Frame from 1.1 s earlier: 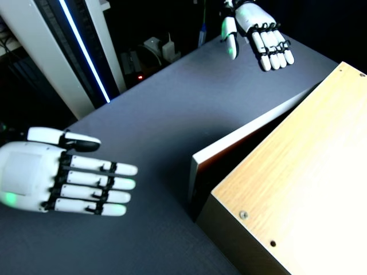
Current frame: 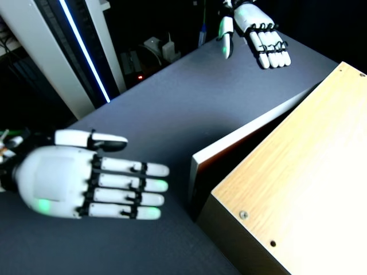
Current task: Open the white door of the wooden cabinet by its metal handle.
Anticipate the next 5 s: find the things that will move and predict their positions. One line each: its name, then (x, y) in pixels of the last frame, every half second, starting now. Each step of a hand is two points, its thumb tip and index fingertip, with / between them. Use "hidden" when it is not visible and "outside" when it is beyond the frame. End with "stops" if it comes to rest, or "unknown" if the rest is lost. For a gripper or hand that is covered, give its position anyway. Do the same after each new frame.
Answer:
white cabinet door with brown inner face: (245, 147) (245, 147) (245, 147) (245, 147) (246, 148) (243, 140) (240, 132) (237, 123) (236, 123) (236, 123) (236, 118)
left robot hand: (126, 142)/(167, 171) (131, 152)/(172, 184) (135, 153)/(178, 188) (140, 153)/(183, 188) (150, 155)/(193, 189) (144, 145)/(188, 175) (136, 134)/(182, 159) (128, 123)/(175, 143) (131, 124)/(178, 141) (136, 126)/(181, 141) (138, 115)/(183, 128)

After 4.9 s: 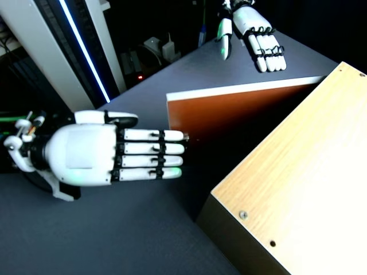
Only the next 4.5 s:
white cabinet door with brown inner face: (236, 121) (236, 109) (239, 98) (244, 89) (251, 82) stops
left robot hand: (137, 119)/(182, 136) (141, 104)/(186, 111) (146, 87)/(190, 87) (155, 69)/(197, 64) (166, 53)/(205, 43) (161, 60)/(207, 51) (156, 66)/(208, 59) (150, 73)/(210, 66) (147, 81)/(199, 81) (144, 86)/(192, 90)
right robot hand: (224, 59)/(263, 70) (226, 58)/(265, 69) (227, 57)/(267, 68) (229, 56)/(269, 65) (233, 56)/(267, 62) (234, 54)/(268, 61) (235, 53)/(269, 60) (236, 52)/(270, 58) (237, 46)/(274, 55) (237, 42)/(276, 52)

